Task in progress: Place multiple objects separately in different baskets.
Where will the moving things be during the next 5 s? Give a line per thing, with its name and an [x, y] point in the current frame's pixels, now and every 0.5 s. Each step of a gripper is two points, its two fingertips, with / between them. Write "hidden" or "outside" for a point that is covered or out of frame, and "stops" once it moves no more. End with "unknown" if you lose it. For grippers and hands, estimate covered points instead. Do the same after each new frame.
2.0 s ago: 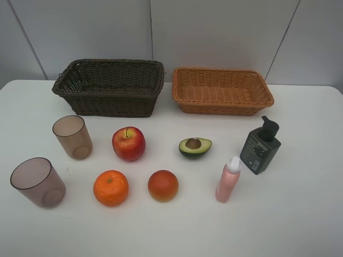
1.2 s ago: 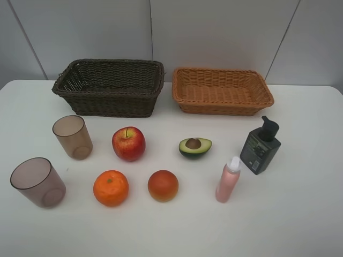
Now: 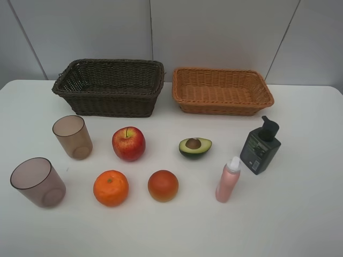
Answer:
dark pump bottle: [260, 148] [260, 148] [260, 148] [260, 148] [260, 148] [260, 148] [263, 147] [264, 148] [265, 128] [260, 98] [228, 48]
gripper: outside outside [275, 124]/[272, 116] [259, 140]/[254, 132] [260, 150]/[247, 142] [260, 152]/[246, 144] [258, 153]/[248, 144] [258, 155]/[249, 145] [260, 134]/[251, 123] [256, 103]/[246, 92] [225, 53]/[216, 41]

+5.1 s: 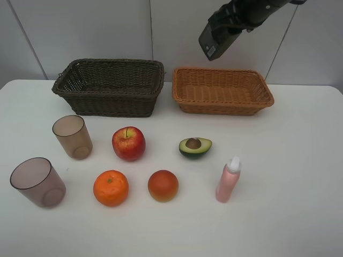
dark pump bottle: [221, 35] [161, 34] [138, 45] [139, 57] [139, 58] [139, 72] [138, 88] stops
gripper: [217, 41]/[208, 29] [158, 41]/[148, 30] [136, 51]/[126, 41] [137, 64]/[128, 54] [137, 64]/[127, 54] [135, 66]/[124, 57] [133, 66]/[122, 59] [132, 64]/[121, 56] [131, 63]/[121, 53] [151, 76]/[156, 62] [172, 90]/[194, 72]

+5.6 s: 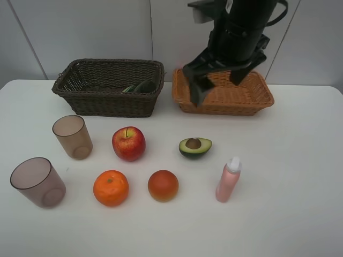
pink bottle with white cap: [228, 180] [228, 180] [228, 180] [228, 180] [228, 180] [228, 180] [229, 180] [229, 180] [229, 179] [225, 166] [202, 120]
gripper: [196, 106]/[236, 84] [225, 150]/[244, 138] [216, 152]/[244, 164] [210, 156]/[242, 183] [209, 165]/[241, 188] [211, 171]/[240, 193] [215, 174]/[239, 191] [219, 177]/[237, 189] [222, 179]/[235, 187] [218, 166]/[232, 175] [195, 120]/[207, 131]

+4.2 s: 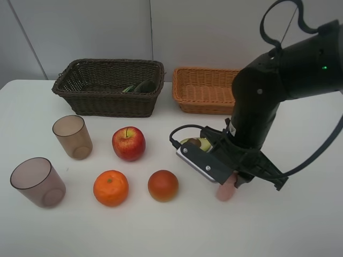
pink bottle with white cap: [229, 179] [221, 154] [183, 86] [144, 50] [133, 39] [143, 51] [145, 55] [144, 57] [144, 58] [144, 60] [144, 73]
gripper: [222, 178]/[236, 187] [214, 155]/[228, 165] [177, 86]/[187, 98] [143, 48]/[145, 60] [134, 36]/[130, 47] [143, 48]/[138, 58] [145, 52]/[139, 62] [144, 53]/[139, 64] [144, 54]/[138, 64] [142, 55]/[138, 66] [136, 60]/[134, 74]

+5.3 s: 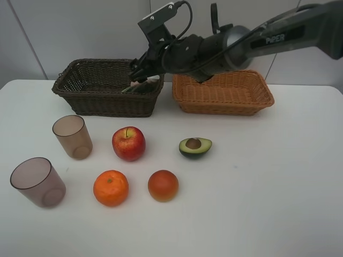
gripper: [132, 63]/[132, 78] [131, 64]/[132, 79] [131, 64]/[132, 79] [140, 51]/[144, 66] [148, 37]/[155, 52] [174, 51]/[180, 71] [200, 82]/[187, 129] [209, 108]/[203, 145] [204, 121]/[204, 154] [201, 130]/[204, 160] [197, 134]/[200, 160]

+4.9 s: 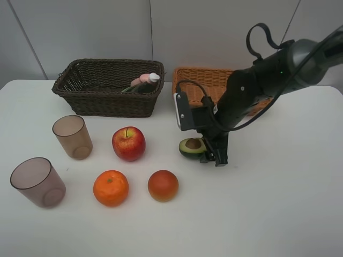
avocado half: [195, 147] [194, 146] [193, 145] [194, 141] [195, 109] [212, 74] [228, 66] [228, 75] [230, 75] [224, 85] [194, 92]
gripper: [197, 134]/[200, 161] [196, 136]/[197, 158] [196, 138]/[196, 156] [197, 133]/[198, 151] [201, 103]/[200, 120] [218, 70]/[214, 87] [232, 62]/[228, 79] [232, 72]/[229, 88] [234, 71]/[232, 89] [230, 73]/[233, 91] [226, 76]/[226, 89]

